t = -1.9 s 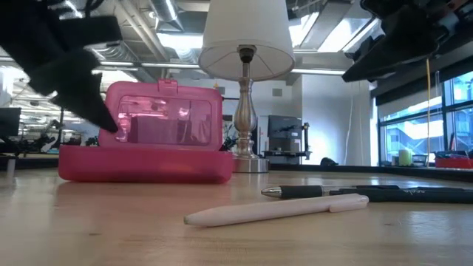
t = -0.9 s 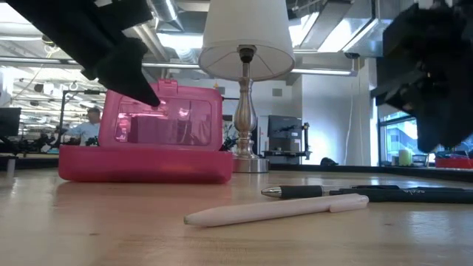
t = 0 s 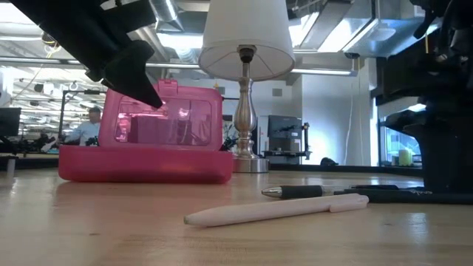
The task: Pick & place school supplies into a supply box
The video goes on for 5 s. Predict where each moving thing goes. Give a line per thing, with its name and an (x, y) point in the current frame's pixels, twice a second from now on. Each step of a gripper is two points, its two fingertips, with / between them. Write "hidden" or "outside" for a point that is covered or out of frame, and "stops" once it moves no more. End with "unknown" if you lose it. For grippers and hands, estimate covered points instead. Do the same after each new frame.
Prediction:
black retractable pen: (446, 191) (446, 191) (423, 144) hidden hidden hidden hidden (228, 18) (223, 51) (189, 93) (161, 128)
robot's left gripper: (158, 103)/(160, 105) (160, 103)/(162, 104) (170, 99)/(173, 100) (217, 69)/(217, 68) (252, 25)/(249, 21) (255, 10)/outside outside outside (246, 56)/(245, 55) (198, 114)/(198, 114) (163, 141)/(164, 141)
robot's right gripper: (454, 213)/(434, 207) (447, 207)/(439, 205) (400, 145)/(393, 144) outside outside outside outside outside (255, 18)/(246, 27) (329, 91)/(313, 97) (331, 93)/(315, 98)

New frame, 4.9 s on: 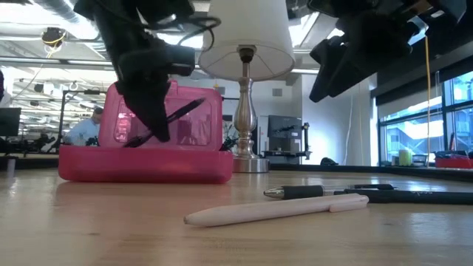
black retractable pen: (162, 124) (155, 143) (156, 158) (160, 169) stops
clear pen with black grip: (330, 191) (330, 191) (330, 191) (330, 191) (330, 191) (330, 191) (329, 163) (327, 116) (297, 42) hidden hidden
robot's left gripper: (165, 140)/(165, 140) (149, 165)/(150, 165) (150, 168)/(150, 168) (149, 169)/(149, 169) (150, 168)/(151, 168) (158, 164)/(158, 163) (167, 152)/(167, 151) (178, 137)/(177, 137) (228, 71)/(228, 68) outside outside
robot's right gripper: (331, 93)/(315, 98) (332, 93)/(316, 99) (357, 109)/(332, 115) (362, 174)/(337, 168) (377, 199)/(353, 192) (368, 197)/(363, 196) (372, 167)/(367, 166) (358, 126)/(354, 127) (313, 50)/(310, 51) outside outside

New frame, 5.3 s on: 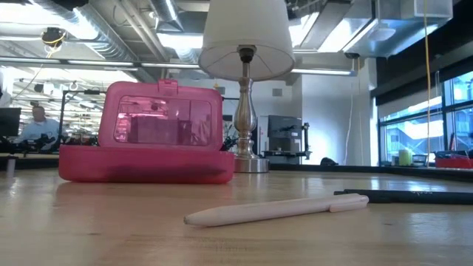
clear pen with black grip: hidden hidden (271, 2) (236, 52) (176, 102) (161, 120) (155, 138) (162, 158) (167, 169) stops
black pen with white logo: (414, 197) (414, 197) (414, 197) (414, 197) (414, 197) (414, 197) (414, 197) (414, 197) (414, 197) (414, 197) (407, 186)
robot's left gripper: outside outside outside (242, 37)/(243, 37) (191, 92)/(191, 92) (172, 116)/(173, 115) (165, 133)/(165, 133) (163, 140)/(164, 140) stops
robot's right gripper: outside outside (289, 1)/(282, 8) (327, 64)/(318, 69) (328, 65)/(319, 70) (328, 66)/(319, 71) (336, 101)/(324, 103) (360, 105)/(343, 110) (361, 113)/(343, 118) (390, 193)/(365, 188) (379, 213)/(369, 209)

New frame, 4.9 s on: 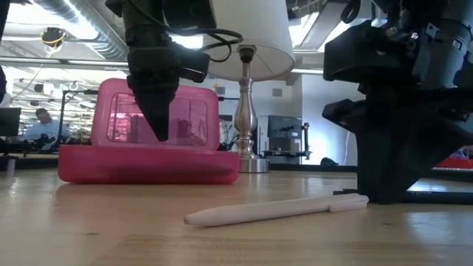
black pen with white logo: (414, 197) (378, 146) (349, 106) hidden hidden hidden hidden hidden hidden (241, 16) (193, 69)
robot's left gripper: (163, 140)/(164, 139) (173, 122)/(173, 120) (230, 69)/(230, 68) (253, 43)/(252, 40) (254, 27)/(253, 22) (254, 33)/(252, 25) outside outside outside (251, 30)/(251, 29) (184, 100)/(184, 99)
robot's right gripper: (381, 214)/(366, 208) (370, 178)/(364, 177) (309, 46)/(307, 47) outside outside outside outside outside outside outside (339, 50)/(326, 60)

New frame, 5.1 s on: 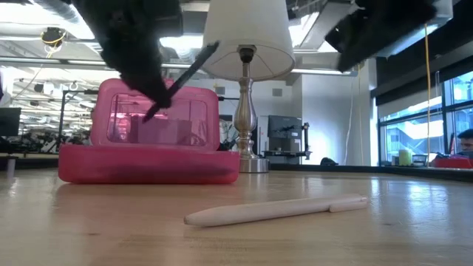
black pen with white logo: (181, 82) (150, 118) (137, 138) (139, 148) (146, 159) (152, 168) stops
robot's left gripper: (170, 106)/(170, 105) (123, 139)/(124, 138) (121, 151)/(122, 149) (121, 151)/(123, 149) (117, 149)/(120, 143) (201, 78)/(196, 62) outside outside outside outside outside
robot's right gripper: (358, 59)/(343, 69) outside/(441, 45) outside outside outside outside outside outside outside outside outside

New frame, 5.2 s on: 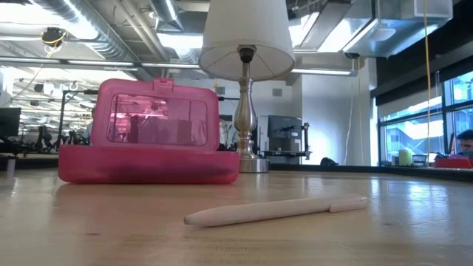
robot's left gripper: outside outside outside outside outside outside outside outside outside outside (234, 64)/(235, 63)

